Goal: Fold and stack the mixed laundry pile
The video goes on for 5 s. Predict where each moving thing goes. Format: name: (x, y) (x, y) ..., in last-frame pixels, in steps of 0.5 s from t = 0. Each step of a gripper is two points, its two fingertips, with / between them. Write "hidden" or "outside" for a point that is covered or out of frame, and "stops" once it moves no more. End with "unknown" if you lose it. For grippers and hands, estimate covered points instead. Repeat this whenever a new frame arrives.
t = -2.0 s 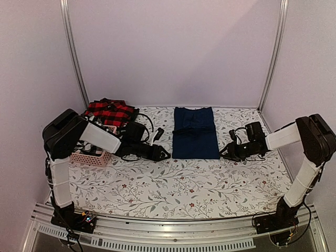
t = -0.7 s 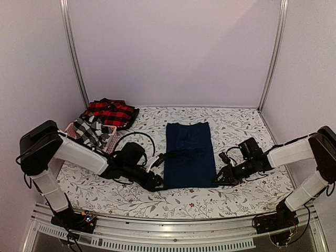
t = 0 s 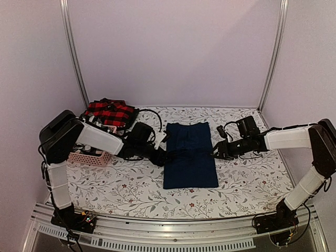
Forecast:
navy Mickey Mouse T-shirt: (190, 155) (190, 155) (190, 155) (189, 151) (188, 149) (188, 149) (188, 149) (188, 149) (188, 149) (188, 154) (187, 165)
robot's left gripper: (164, 153)/(173, 160) (165, 135)/(173, 140) (159, 145)/(164, 147) (171, 150)/(174, 150) (156, 144)/(162, 144) (181, 172)/(185, 175) (163, 169)/(170, 173) (175, 171)/(178, 183) (182, 174)/(182, 180) (180, 178)/(180, 179) (180, 189)/(180, 189)
robot's right gripper: (208, 155)/(214, 156) (203, 152)/(208, 153) (185, 152)/(187, 152) (185, 150)/(187, 150) (194, 149)/(199, 150) (189, 171)/(193, 173) (196, 177)/(199, 179) (188, 145)/(191, 146) (182, 151)/(186, 151) (181, 155)/(185, 154) (182, 169)/(185, 168)

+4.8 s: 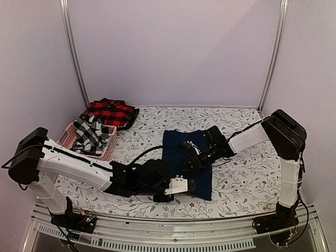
navy Mickey Mouse T-shirt: (187, 162) (188, 168) (183, 177) (181, 176) (180, 173) (180, 171) (179, 169) stops
robot's left gripper: (179, 187)/(179, 188) (182, 185)/(182, 186) (179, 165)/(179, 166) (175, 163)/(175, 163) (174, 155)/(174, 155) (171, 155)/(171, 155) (168, 152)/(168, 152) (159, 143)/(165, 152) (147, 130)/(161, 136) (148, 148)/(162, 149) (143, 154)/(155, 153)
robot's right gripper: (180, 171)/(183, 170) (177, 162)/(179, 161) (173, 189)/(175, 188) (185, 144)/(189, 144) (182, 154)/(185, 154) (187, 149)/(191, 150) (196, 140)/(201, 141) (198, 145)/(204, 143) (185, 155)/(190, 151) (191, 150)/(198, 149) (192, 147)/(200, 148)

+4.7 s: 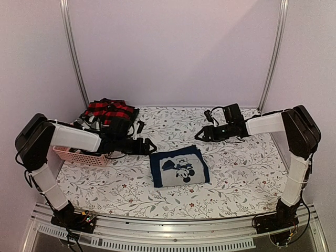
robot's left gripper: (143, 150)/(156, 149) (146, 153)/(155, 152) (153, 153)/(154, 153) (155, 149)/(155, 149) (154, 150)/(155, 150) (143, 134)/(157, 134) (177, 167)/(187, 167) (165, 178)/(173, 173) (147, 137)/(158, 138) (169, 163)/(180, 160) (157, 166)/(167, 160)
robot's right gripper: (195, 138)/(202, 139) (191, 146)/(198, 147) (193, 148)/(194, 148) (198, 143)/(199, 143) (199, 150)/(199, 150) (200, 135)/(208, 136) (184, 164)/(190, 166) (186, 173)/(191, 177) (195, 136)/(204, 135) (185, 154)/(193, 157) (185, 158)/(191, 164)

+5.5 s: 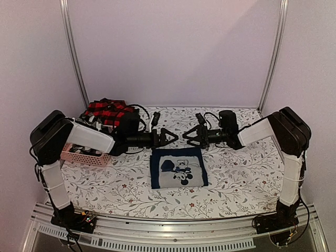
navy Mickey Mouse T-shirt: (178, 167) (178, 165) (178, 165) (178, 165) (165, 164) (155, 163) (155, 163) (158, 165) (161, 167) (165, 168) (173, 166)
robot's left gripper: (167, 142)/(177, 138) (153, 150)/(163, 145) (143, 146)/(155, 145) (187, 158)/(196, 166) (165, 169)/(172, 180) (171, 171)/(176, 184) (179, 179)/(179, 180) (183, 173)/(183, 174) (184, 175)/(184, 176) (187, 178)/(187, 179) (182, 165)/(186, 182)
robot's right gripper: (183, 137)/(188, 143) (181, 139)/(186, 145) (184, 136)/(192, 136) (209, 153)/(219, 156) (211, 152)/(219, 157) (211, 154)/(218, 160) (206, 156)/(213, 163) (191, 162)/(198, 173) (182, 160)/(186, 173) (178, 159)/(180, 168) (180, 163)/(181, 164)

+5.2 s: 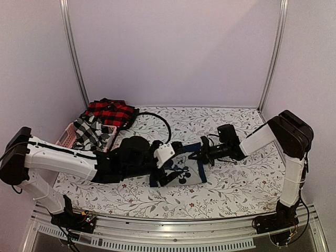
navy Mickey Mouse T-shirt: (177, 165) (223, 142) (259, 117) (211, 143) (191, 156) (191, 156) (184, 165) (176, 179) (174, 187) stops
robot's left gripper: (171, 149)/(183, 172) (158, 141)/(173, 161) (145, 136)/(162, 153) (130, 129)/(149, 142) (116, 128)/(134, 132) (151, 147)/(162, 152) (170, 159)/(177, 163) (144, 152)/(153, 154) (143, 163)/(153, 165) (152, 166)/(155, 166) (142, 155)/(149, 156)
robot's right gripper: (190, 157)/(190, 158) (230, 133)/(231, 133) (249, 104)/(250, 103) (197, 150)/(198, 149) (172, 172)/(180, 160) (201, 121)/(212, 118) (203, 150)/(212, 147) (193, 189)/(204, 187) (194, 159)/(203, 158) (194, 169)/(198, 169) (200, 164)/(206, 164)

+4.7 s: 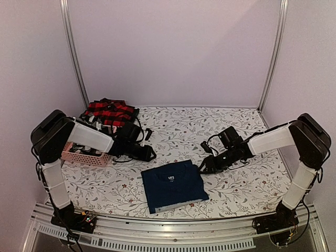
robot's left gripper: (150, 156)/(155, 156) (143, 165)/(149, 165) (145, 168)/(150, 169) (147, 169)/(147, 169) (143, 166)/(148, 166) (144, 172)/(147, 172) (142, 171)/(148, 171) (144, 169)/(149, 170) (147, 170)/(147, 170) (143, 172)/(143, 172) (134, 173)/(144, 174)
robot's right gripper: (198, 172)/(204, 172) (197, 161)/(203, 161) (194, 166)/(198, 166) (194, 165)/(194, 165) (192, 159)/(192, 159) (193, 159)/(193, 159) (193, 159)/(193, 159) (193, 159)/(193, 159) (193, 159)/(193, 159) (190, 159)/(191, 159) (187, 164)/(187, 164)

